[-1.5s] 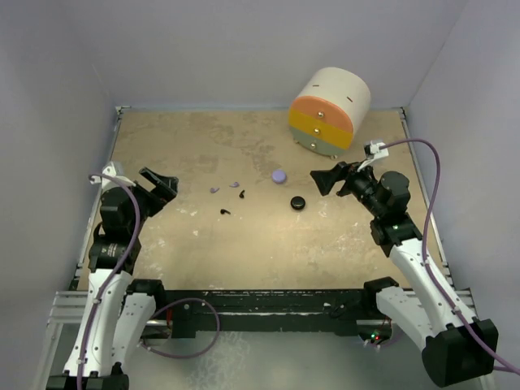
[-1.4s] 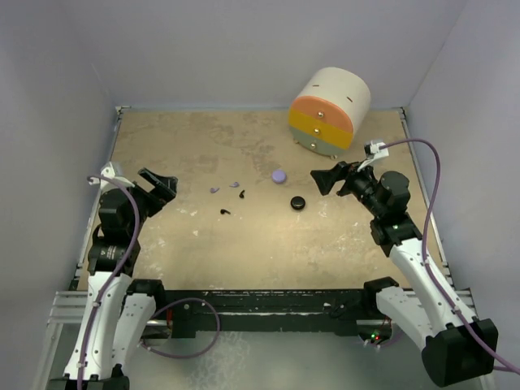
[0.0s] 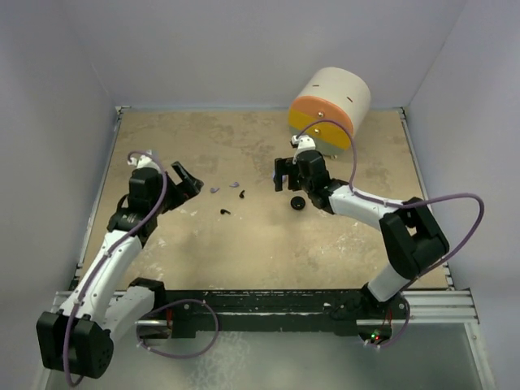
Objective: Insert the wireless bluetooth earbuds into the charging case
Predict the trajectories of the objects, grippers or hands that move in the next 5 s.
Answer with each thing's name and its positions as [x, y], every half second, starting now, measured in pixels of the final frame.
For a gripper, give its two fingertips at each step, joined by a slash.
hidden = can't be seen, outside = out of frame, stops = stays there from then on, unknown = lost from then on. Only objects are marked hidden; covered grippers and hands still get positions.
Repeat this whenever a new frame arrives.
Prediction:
purple charging case: [279, 176] [279, 176] [279, 176] hidden hidden [281, 175] [282, 184] [278, 189] stops
robot's left gripper: [180, 195]/[201, 183] [208, 201]/[235, 196] [220, 200]/[244, 195] [219, 200]/[243, 196] [219, 200]/[242, 195] [231, 200]/[252, 198] [244, 192]/[263, 191] [252, 188]/[269, 187] [265, 185]/[279, 184] [270, 184]/[280, 183] [271, 185]/[279, 184]
robot's right gripper: [275, 178]/[300, 174] [268, 177]/[292, 172] [270, 177]/[291, 172] [271, 180]/[289, 173] [272, 178]/[284, 173] [276, 177]/[288, 171] [276, 189]/[287, 182] [271, 194]/[282, 187] stops

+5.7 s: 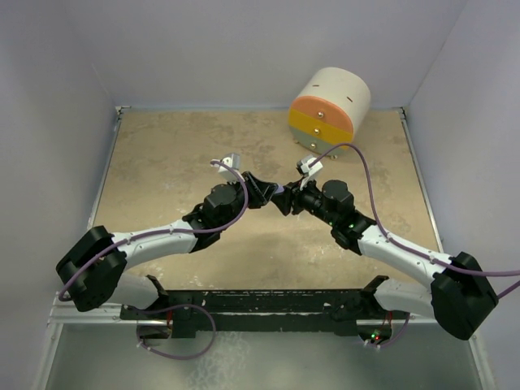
purple charging case: [279, 190] [274, 192] [269, 194] [266, 194] [251, 187] [237, 180] [234, 177] [216, 179] [207, 182] [204, 186] [203, 187]
robot's left gripper: [273, 186]/[277, 185] [266, 185]/[270, 184] [262, 184]/[266, 183] [264, 186]/[268, 185] [265, 185]/[269, 184] [233, 172]/[236, 170] [229, 169]/[230, 166] [212, 175]/[212, 172] [201, 176]/[200, 174] [198, 180]/[197, 178] [198, 181]/[197, 179]
robot's right gripper: [270, 195]/[281, 187] [271, 195]/[293, 182] [276, 194]/[300, 185] [274, 193]/[298, 186] [271, 196]/[295, 190] [272, 198]/[296, 193] [263, 191]/[287, 185] [254, 181]/[275, 174] [234, 179]/[246, 172] [209, 183]/[219, 175] [205, 189]/[213, 182]

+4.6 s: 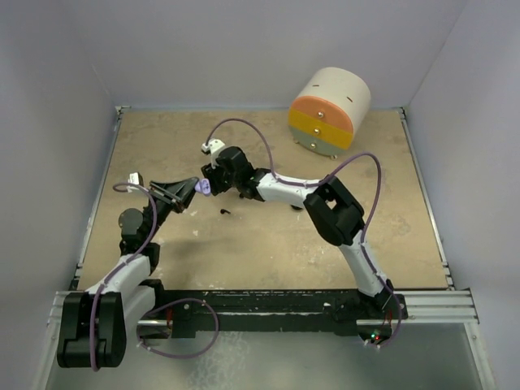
purple charging case: [203, 187] [203, 188] [203, 188] [203, 188] [203, 189] [203, 189] [206, 192] [219, 190] [234, 186] [242, 185] [244, 185]
robot's left gripper: [198, 181]/[197, 178] [198, 181]/[197, 179] [198, 181]/[197, 179] [198, 182]/[197, 179] [198, 183]/[197, 181] [199, 183]/[197, 181] [202, 186]/[200, 183] [220, 183]/[219, 180] [230, 179]/[229, 176] [241, 178]/[241, 176] [241, 177]/[241, 175]
robot's right gripper: [207, 186]/[217, 178] [205, 190]/[213, 183] [206, 193]/[214, 186] [207, 192]/[214, 187] [208, 191]/[213, 188] [209, 191]/[211, 189] [227, 175]/[229, 174] [255, 154]/[257, 153] [256, 160]/[257, 159] [256, 167]/[257, 165] [256, 169]/[256, 167]

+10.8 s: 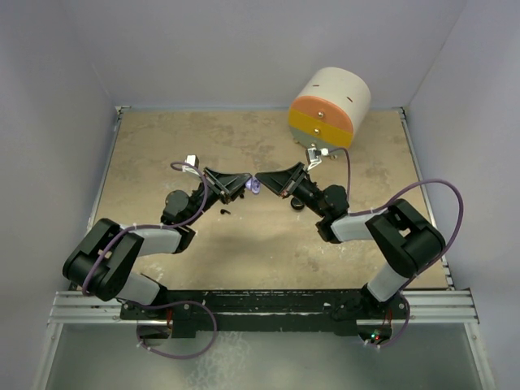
robot's right gripper: [256, 174]/[256, 174] [256, 174]/[256, 174] [257, 174]/[257, 175] [258, 175]/[258, 175] [261, 174]/[261, 174] [269, 170]/[271, 173] [281, 143]/[298, 150] [276, 173]/[297, 176] [264, 183]/[285, 183] [263, 180]/[285, 180] [262, 179]/[284, 179]

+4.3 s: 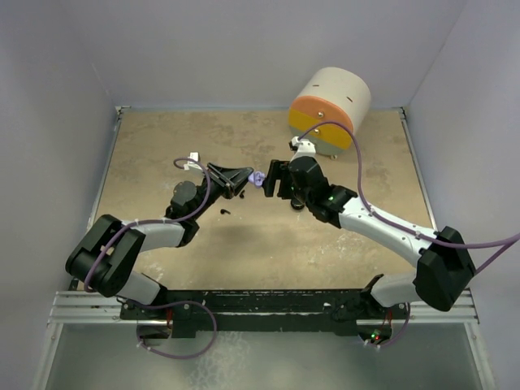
purple charging case: [257, 178] [257, 178] [255, 179] [252, 175] [240, 174] [230, 178] [228, 181] stops
purple earbud: [262, 175] [261, 176] [259, 176] [255, 173] [243, 172] [234, 175] [231, 178] stops
robot's left gripper: [252, 172]/[252, 169] [252, 172]/[252, 170] [252, 173]/[252, 170] [251, 172]/[251, 170] [232, 163]/[231, 161] [223, 172]/[222, 170] [223, 174]/[222, 171] [221, 174]/[221, 172] [221, 175]/[220, 173] stops
robot's right gripper: [263, 183]/[285, 183] [262, 180]/[285, 179] [262, 178]/[284, 178] [262, 174]/[285, 173] [251, 178]/[269, 176] [233, 178]/[247, 176] [230, 184]/[241, 182] [230, 183]/[239, 182] [232, 182]/[239, 182] [235, 181]/[239, 181] [247, 179]/[250, 179]

